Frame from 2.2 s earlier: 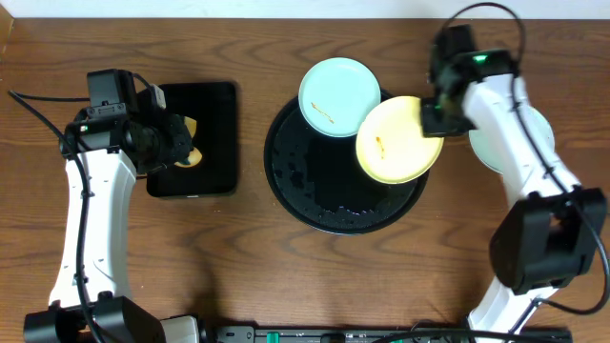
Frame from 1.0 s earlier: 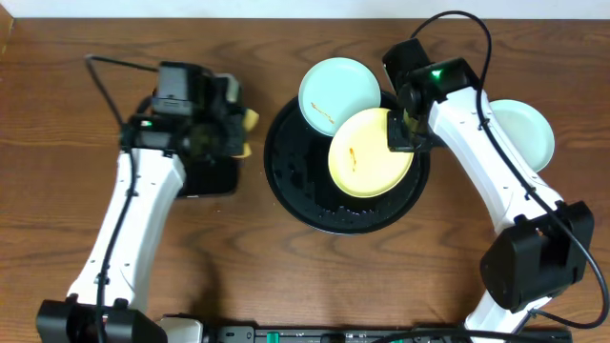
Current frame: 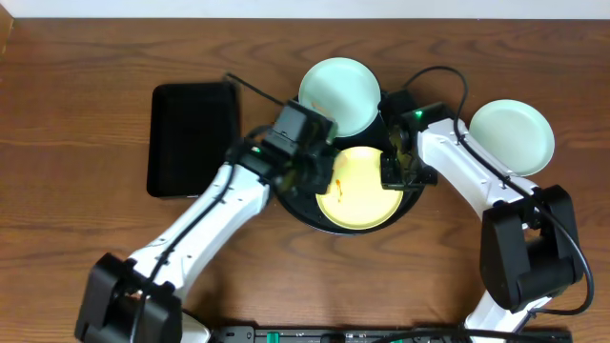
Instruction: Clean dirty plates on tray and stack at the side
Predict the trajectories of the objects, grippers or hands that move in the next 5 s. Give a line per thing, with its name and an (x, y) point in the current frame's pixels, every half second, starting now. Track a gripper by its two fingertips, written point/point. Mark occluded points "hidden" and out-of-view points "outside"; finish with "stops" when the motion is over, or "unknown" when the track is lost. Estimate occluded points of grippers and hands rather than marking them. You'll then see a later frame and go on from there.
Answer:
yellow and green sponge: (326, 167) (342, 179) (353, 190) (349, 196) (341, 179) (347, 192) (344, 192) (343, 189) (342, 186) (345, 171) (347, 156)
robot's left gripper: (328, 175)/(331, 175) (354, 193)/(356, 194) (348, 199)/(350, 200) (344, 205)/(346, 206) (341, 185)/(343, 186) (341, 196)/(343, 197) (341, 194)/(343, 194) (341, 190)/(343, 190) (341, 183)/(343, 183) (341, 179)/(344, 179) (344, 166)/(347, 167)

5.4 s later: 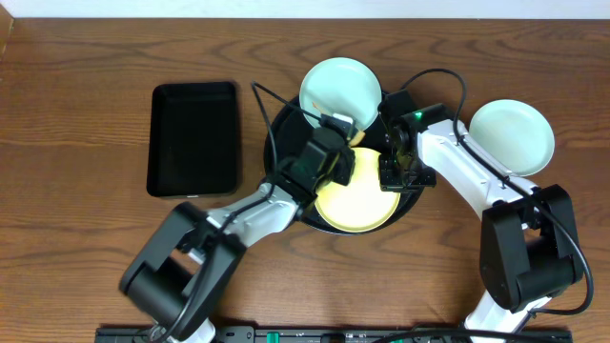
yellow plate: (357, 190) (356, 165) (354, 139) (352, 121) (351, 118) (341, 127) (330, 137) (330, 140) (329, 141) (333, 142) (354, 131)
yellow and green sponge: (349, 145) (305, 147) (257, 154) (239, 164) (278, 180) (298, 178) (318, 175) (315, 165) (310, 151) (305, 130) (275, 117)
robot's left gripper: (345, 145)/(347, 145) (248, 110)/(251, 110) (247, 161)/(250, 161) (232, 163)/(234, 162) (282, 181)/(284, 180) (317, 198)/(318, 198) (323, 177)/(325, 177) (324, 166)/(325, 166) (313, 153)/(314, 153) (309, 133)/(311, 133) (274, 117)/(275, 117)
robot's right gripper: (398, 189)/(398, 189) (405, 155)/(405, 155) (409, 136)/(409, 136) (384, 129)/(384, 129) (389, 128)/(389, 128) (368, 137)/(368, 137) (378, 139)/(378, 139) (376, 143)/(376, 143) (374, 145)/(374, 145) (373, 145)/(373, 145) (407, 126)/(407, 126)

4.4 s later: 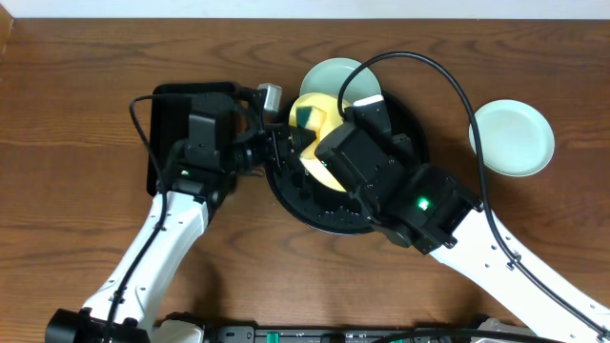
yellow plate: (330, 143) (352, 133) (369, 114) (440, 103) (508, 120) (521, 133) (513, 135) stops
mint green plate: (340, 97) (340, 97) (340, 97) (340, 97) (340, 97) (340, 97) (340, 97) (340, 97) (339, 98) (335, 100) (389, 132)
yellow and green sponge: (309, 132) (278, 114) (253, 131) (244, 142) (245, 147) (241, 153) (234, 160) (231, 164) stops
robot's left gripper: (312, 135)/(314, 135) (281, 116)/(282, 116) (248, 134)/(249, 133) (249, 146)/(251, 145) (250, 149)/(251, 148) (250, 153)/(251, 152) (237, 164)/(238, 163) (232, 166)/(233, 165) stops
robot's right gripper: (373, 145)/(373, 145) (402, 129)/(402, 129) (425, 115)/(425, 115) (464, 110)/(464, 110) (574, 142)/(574, 142) (536, 128)/(564, 150) (420, 65)/(464, 55) (372, 64)/(402, 49) (356, 78)/(370, 69) (365, 77)/(365, 77) (443, 102)/(443, 102)

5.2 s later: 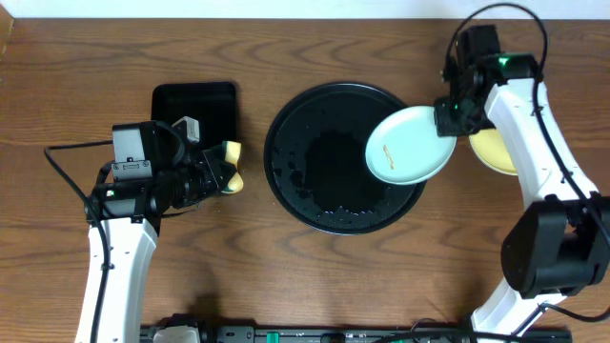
mint green plate: (411, 145) (405, 160) (403, 166) (403, 166) (402, 166) (398, 166) (396, 153) (387, 142) (385, 144) (388, 156) (385, 166)
yellow and green sponge: (230, 167) (230, 167) (230, 167) (230, 167) (230, 168) (230, 168) (232, 167) (242, 164) (274, 168) (314, 171) (338, 184)
robot's left gripper: (231, 170)/(233, 169) (231, 170)/(233, 169) (232, 170)/(233, 169) (232, 170)/(233, 169) (232, 171)/(234, 170) (232, 171)/(234, 170) (231, 169)/(233, 168) (246, 166)/(248, 166) (273, 170)/(275, 170) (319, 166)/(321, 166) (342, 194)/(344, 194)
robot's right gripper: (451, 128)/(451, 128) (446, 155)/(446, 155) (437, 157)/(454, 157) (439, 157)/(452, 158) (434, 168)/(444, 168) (440, 161)/(440, 161) (437, 146)/(437, 146) (423, 127)/(423, 127) (430, 139)/(430, 139) (428, 161)/(428, 161) (426, 167)/(426, 167)

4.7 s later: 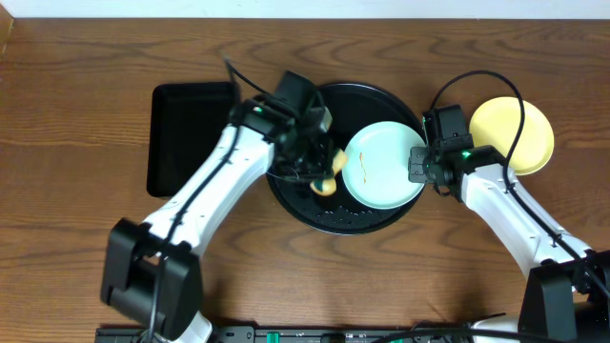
yellow and green sponge: (328, 172) (345, 192) (357, 204) (364, 200) (368, 181) (371, 180) (364, 189) (359, 193) (361, 194) stops
robot's left gripper: (329, 178)/(332, 178) (352, 202)/(355, 202) (359, 207)/(361, 207) (365, 206)/(368, 206) (373, 179)/(375, 179) (380, 180)/(382, 181) (365, 196)/(367, 197) (360, 206)/(362, 206) stops

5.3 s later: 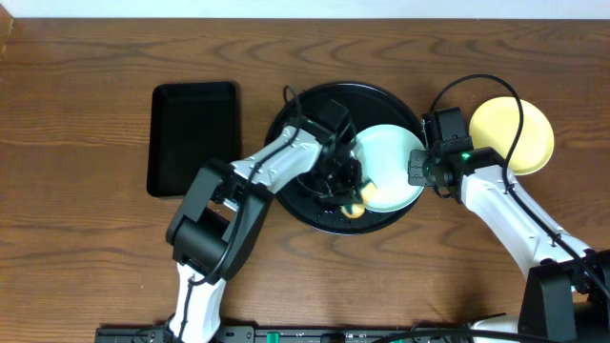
mint green plate: (384, 168) (384, 168) (384, 168) (384, 168) (381, 168) (378, 168) (376, 168) (378, 164) (386, 153) (384, 115) (379, 111)
yellow and green sponge: (357, 199) (356, 191) (359, 185) (359, 180) (356, 170) (362, 153) (369, 137) (340, 123) (258, 115) (209, 127) (202, 133)
robot's left gripper: (359, 203)/(361, 203) (357, 195)/(359, 195) (360, 189)/(362, 188) (361, 185)/(363, 185) (356, 177)/(358, 177) (359, 171)/(361, 171) (364, 159)/(366, 158) (365, 113)/(366, 112) (253, 116)/(255, 115) (207, 131)/(209, 130) (197, 134)/(199, 133)
robot's right gripper: (425, 168)/(425, 168) (425, 168)/(425, 168) (425, 168)/(425, 168) (424, 168)/(424, 168) (421, 167)/(421, 167) (423, 161)/(423, 161) (418, 160)/(418, 160) (413, 162)/(413, 162) (429, 151)/(429, 151) (431, 115)/(431, 115) (424, 108)/(424, 108)

